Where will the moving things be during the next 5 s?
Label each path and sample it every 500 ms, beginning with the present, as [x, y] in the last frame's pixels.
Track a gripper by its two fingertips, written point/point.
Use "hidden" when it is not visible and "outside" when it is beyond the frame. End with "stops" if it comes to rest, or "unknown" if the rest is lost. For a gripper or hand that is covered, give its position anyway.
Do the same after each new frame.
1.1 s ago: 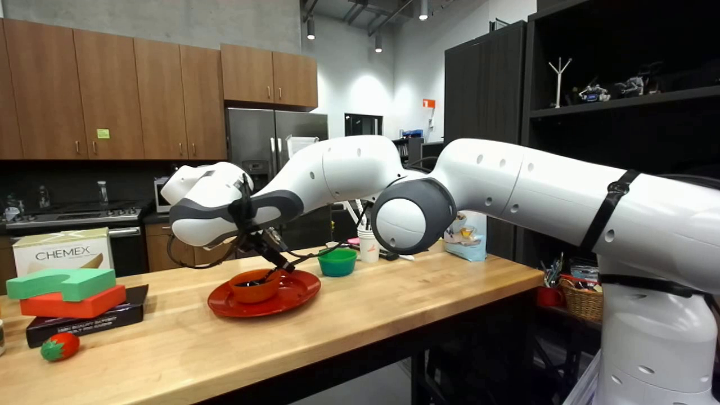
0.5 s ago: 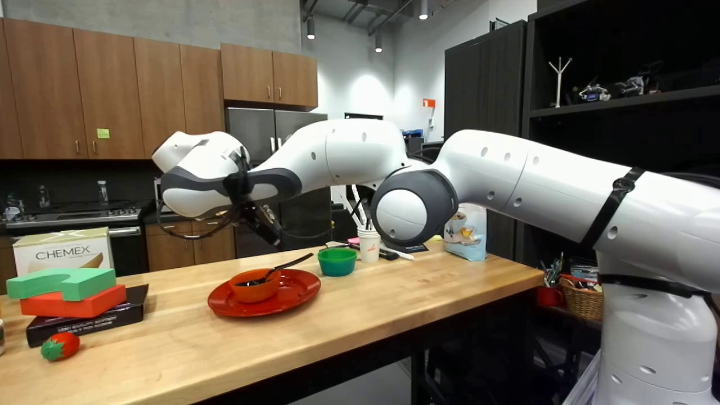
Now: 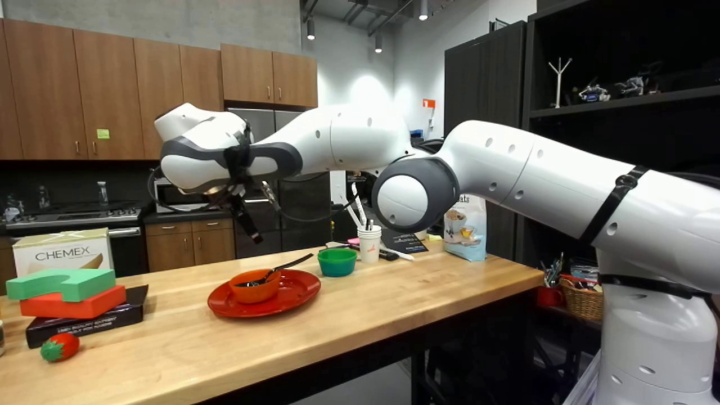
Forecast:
gripper: [251, 226]/[259, 241] [227, 238]/[232, 256] [205, 252]/[210, 274] [201, 256]/[207, 277] [200, 256]/[206, 278] [166, 271]/[172, 294] [136, 255]/[137, 283] [150, 227]/[142, 255] [157, 219]/[138, 249] stops

